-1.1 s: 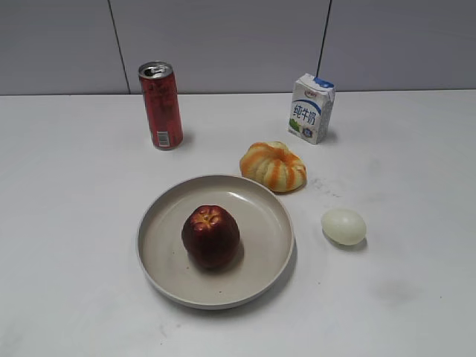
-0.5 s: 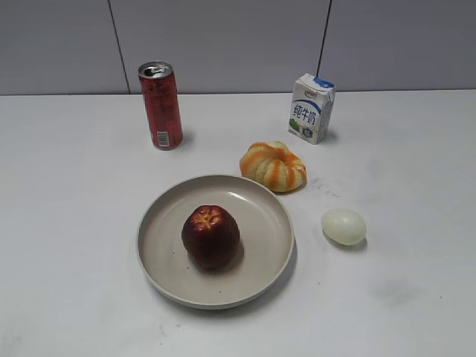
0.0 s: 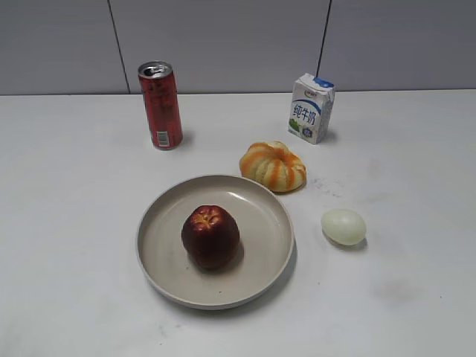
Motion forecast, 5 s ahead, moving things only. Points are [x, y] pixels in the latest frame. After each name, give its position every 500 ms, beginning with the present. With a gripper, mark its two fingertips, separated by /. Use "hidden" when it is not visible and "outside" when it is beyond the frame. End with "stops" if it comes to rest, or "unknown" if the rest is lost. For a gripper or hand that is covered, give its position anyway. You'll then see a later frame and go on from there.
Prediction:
dark red apple: [210, 237] [210, 237] [210, 237] [190, 216] [155, 181] [121, 147] [72, 149] [79, 176] stops
black robot gripper: outside [77, 204]/[91, 189] [154, 223]/[166, 205] [188, 218]/[199, 197] [153, 187]/[165, 166] [118, 156]/[132, 134] [73, 160]/[84, 138] [66, 155]/[77, 138] [43, 107]/[53, 98] outside outside

